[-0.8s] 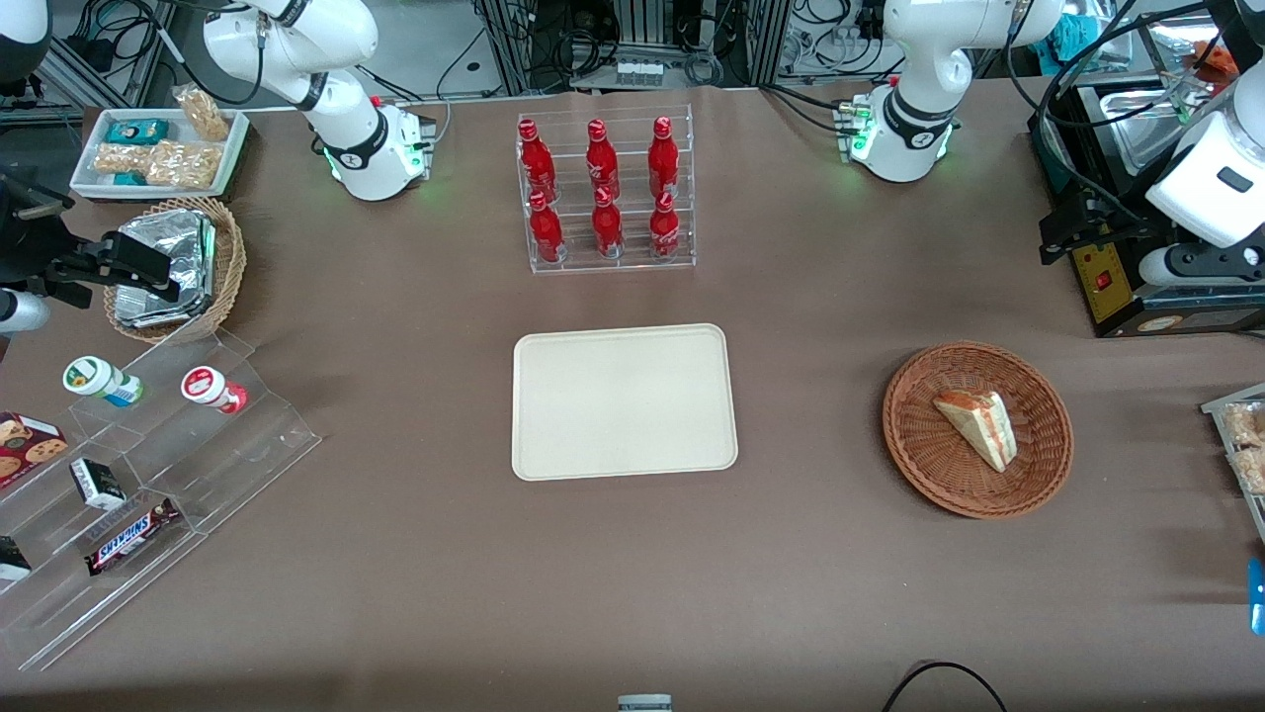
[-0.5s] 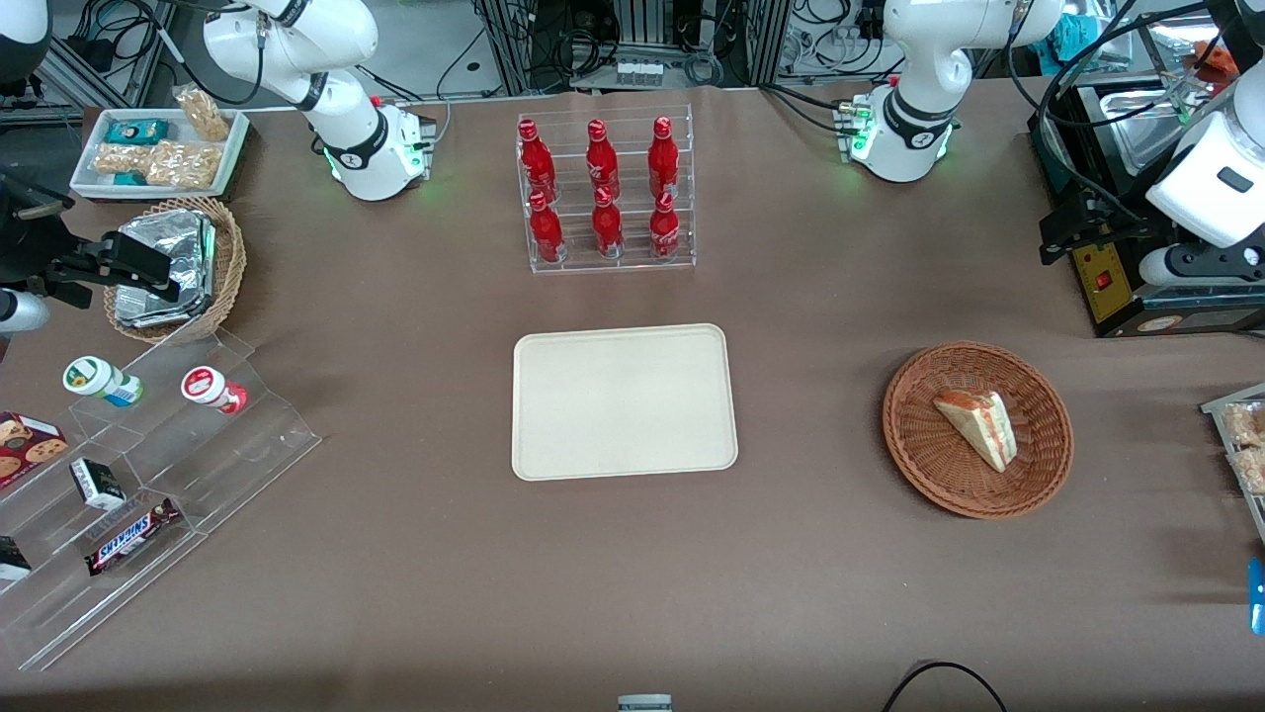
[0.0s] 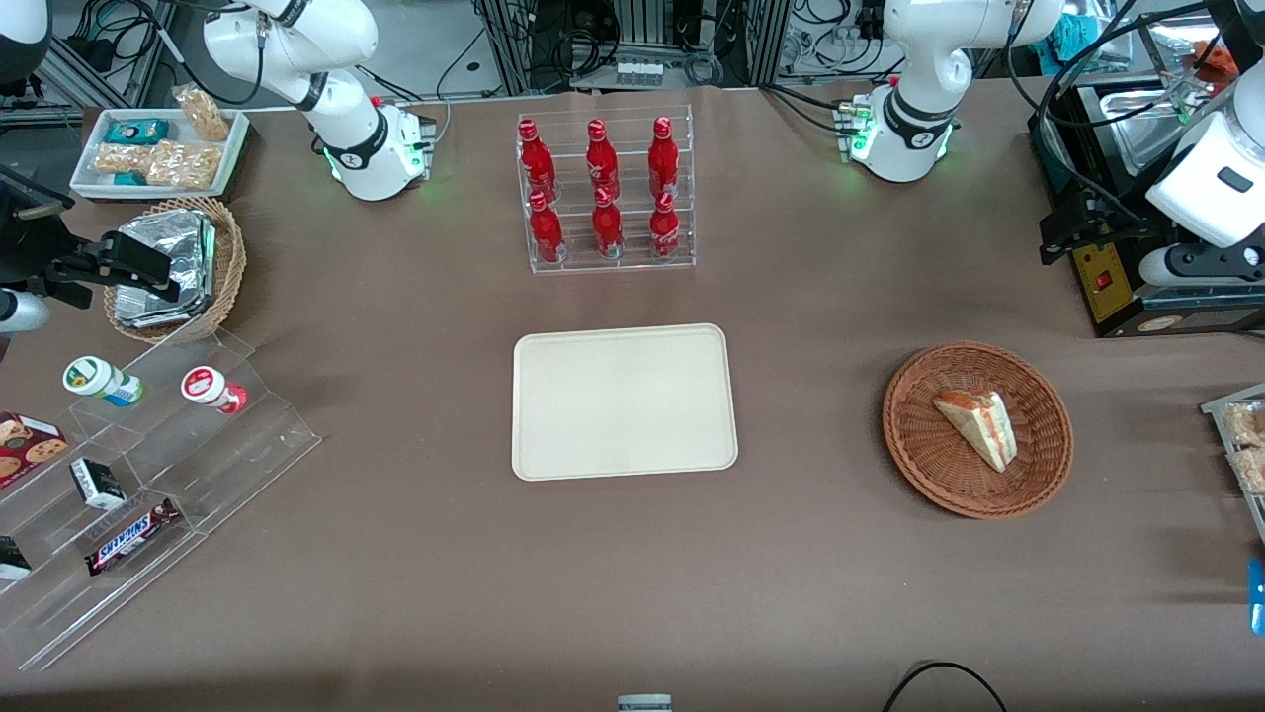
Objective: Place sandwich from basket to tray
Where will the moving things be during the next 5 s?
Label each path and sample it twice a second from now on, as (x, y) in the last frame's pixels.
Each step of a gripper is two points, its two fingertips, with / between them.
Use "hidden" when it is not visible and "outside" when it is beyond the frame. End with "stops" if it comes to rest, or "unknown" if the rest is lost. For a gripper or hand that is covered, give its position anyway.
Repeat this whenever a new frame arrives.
triangular sandwich: (980, 425) (980, 425) (980, 425) (980, 425) (980, 425) (980, 425) (981, 421) (978, 415) (883, 400) (778, 391) (668, 396)
gripper: (1047, 257)/(1132, 255) (1045, 260)/(1130, 258) (1020, 301)/(1097, 299) (997, 373)/(1061, 367) (988, 398)/(1041, 378) (981, 429)/(1017, 391) (968, 431)/(997, 396) (979, 405)/(989, 396) (938, 380)/(947, 378) (777, 363)/(786, 363) (651, 373)/(659, 371)

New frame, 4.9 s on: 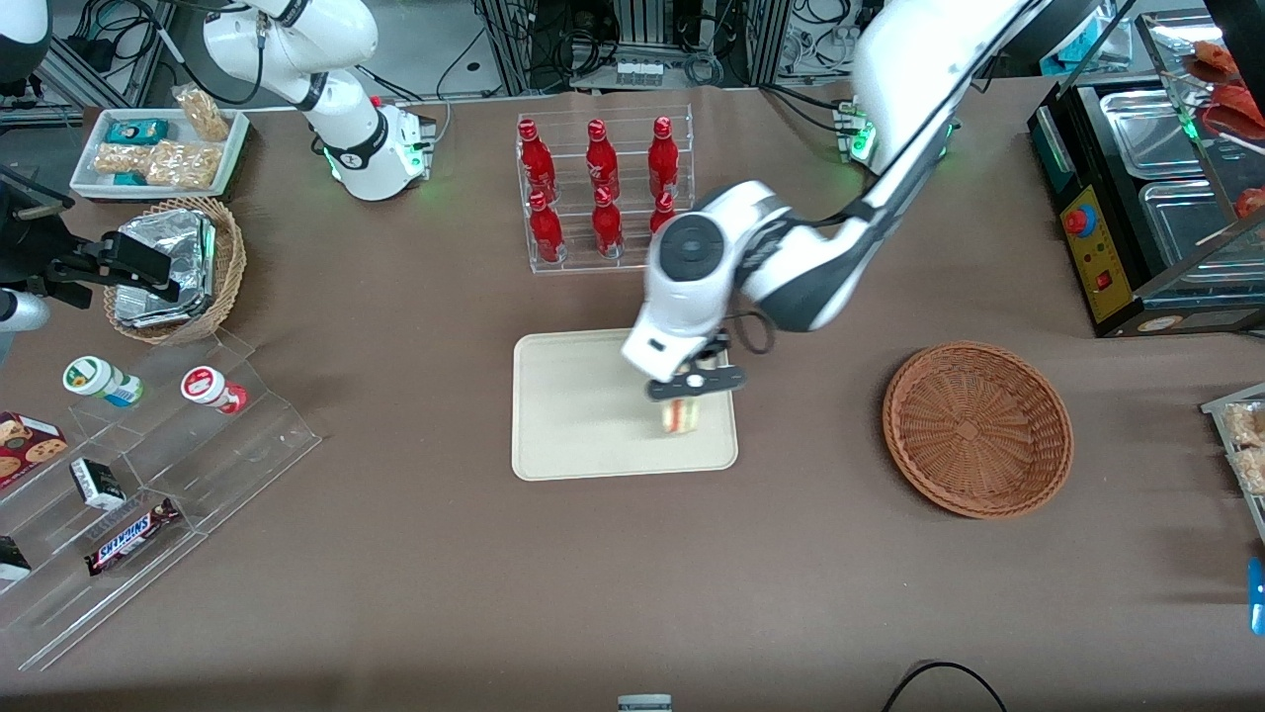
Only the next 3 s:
triangular sandwich: (678, 396) (640, 396) (615, 396) stops
gripper: (676, 368)/(685, 367) (619, 379)/(627, 378) (609, 379)/(625, 376) (595, 388)/(649, 378) (673, 390)/(730, 371) (809, 368)/(873, 352) (927, 318)/(1000, 307)

